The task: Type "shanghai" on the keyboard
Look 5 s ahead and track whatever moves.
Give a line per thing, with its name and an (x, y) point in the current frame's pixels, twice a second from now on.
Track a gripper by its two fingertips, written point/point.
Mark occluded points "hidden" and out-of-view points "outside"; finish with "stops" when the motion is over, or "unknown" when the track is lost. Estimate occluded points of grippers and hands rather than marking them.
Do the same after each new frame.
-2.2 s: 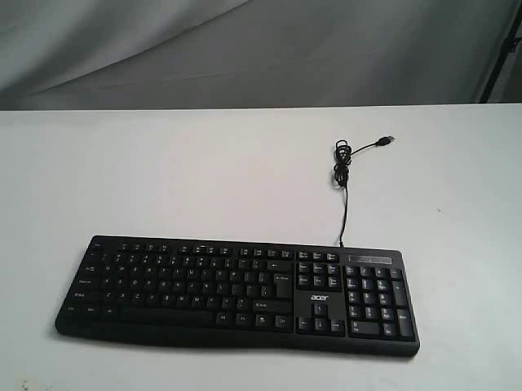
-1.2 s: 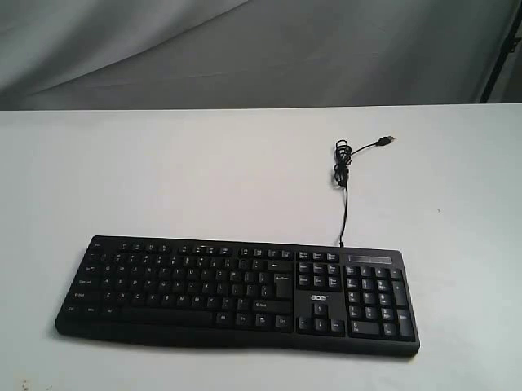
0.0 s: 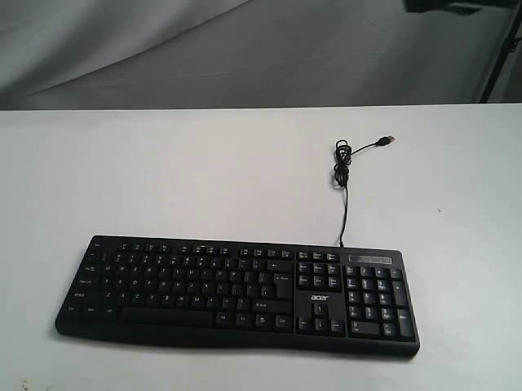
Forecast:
robot's right gripper: (403, 2)/(403, 2) (210, 175)/(210, 175) (104, 232)/(104, 232) (107, 266)/(107, 266) (109, 282)/(109, 282) (112, 286)/(112, 286) (112, 265)/(112, 265) (166, 270)/(166, 270) (166, 280)/(166, 280) (169, 287)/(169, 287) (100, 258)/(100, 258)

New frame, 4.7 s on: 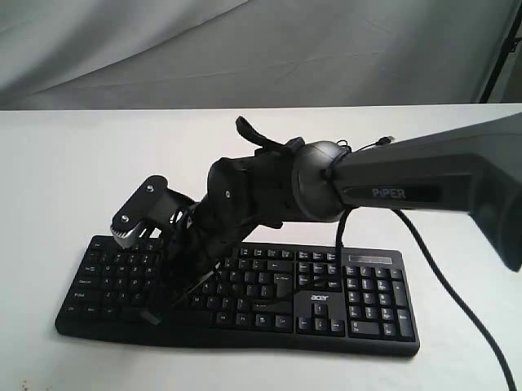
robot's right gripper: (165, 281)/(165, 281) (98, 270)/(98, 270) (89, 278)/(89, 278) (94, 278)/(94, 278) (97, 284)/(97, 284) (109, 253)/(109, 253) (172, 286)/(172, 286) (169, 296)/(169, 296) (170, 299)/(170, 299) (169, 292)/(169, 292) (156, 280)/(156, 280)

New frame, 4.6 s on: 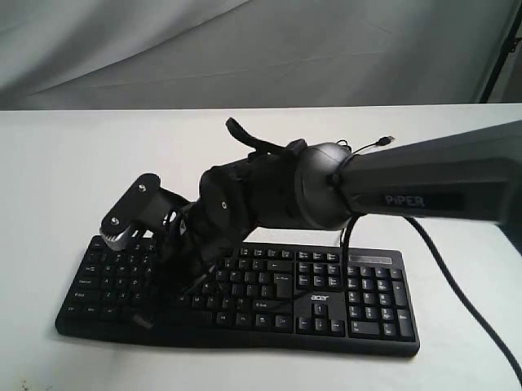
robot's right gripper: (162, 281)/(162, 281) (156, 279)/(156, 279) (158, 283)/(158, 283) (157, 280)/(157, 280) (171, 281)/(171, 281) (171, 280)/(171, 280) (168, 280)/(168, 280) (105, 269)/(105, 269) (98, 278)/(98, 278) (97, 279)/(97, 279) (118, 260)/(118, 260)

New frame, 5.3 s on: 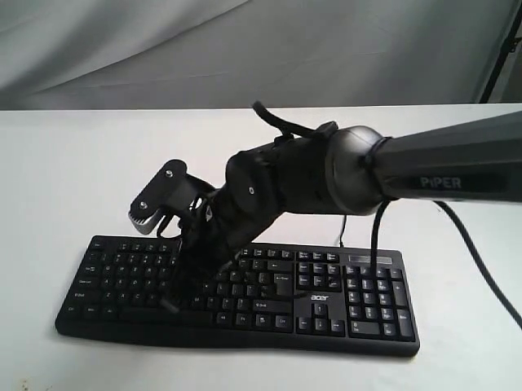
robot's right gripper: (187, 266)/(187, 266) (196, 266)/(196, 266) (196, 271)/(196, 271) (199, 274)/(199, 274) (198, 212)/(198, 212) (221, 28)/(221, 28) outside outside stops

